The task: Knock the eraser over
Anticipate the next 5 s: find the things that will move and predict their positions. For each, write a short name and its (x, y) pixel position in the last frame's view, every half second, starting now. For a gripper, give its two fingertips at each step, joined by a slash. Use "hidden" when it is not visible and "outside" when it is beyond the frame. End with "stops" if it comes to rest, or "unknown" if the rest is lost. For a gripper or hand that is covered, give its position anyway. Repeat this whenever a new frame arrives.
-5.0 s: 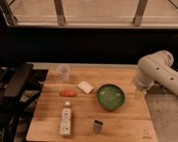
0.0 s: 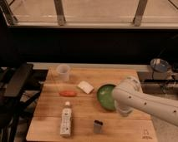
robot's right gripper: (121, 118)/(120, 116) (118, 118)/(117, 117) (116, 120)/(113, 116) (116, 121)/(110, 114) (116, 121)/(109, 115) (112, 119)/(111, 118) (111, 120)/(110, 119) (108, 120)/(107, 119) (106, 120)/(105, 119) (106, 119)/(104, 118) (106, 120)/(103, 116)

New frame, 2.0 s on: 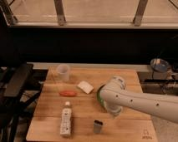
robot's right gripper: (116, 121)/(109, 115) (112, 119)/(111, 118) (111, 120)/(110, 119) (108, 120)/(107, 119) (106, 120)/(105, 119) (106, 119)/(104, 118) (106, 120)/(103, 116) (112, 122)/(111, 121) (114, 130)/(113, 129) (105, 133)/(104, 132) (105, 129)/(104, 128)

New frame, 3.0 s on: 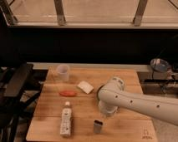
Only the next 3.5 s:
grey eraser with black tip: (98, 127) (98, 126) (98, 125) (99, 124) (99, 123) (99, 123) stops
robot's right gripper: (106, 120)/(103, 116) (112, 122)/(111, 121) (114, 130)/(113, 129) (105, 133)/(104, 132) (105, 129)/(104, 128) (103, 124)/(102, 123) (102, 120)/(101, 120) (102, 116)/(101, 115)

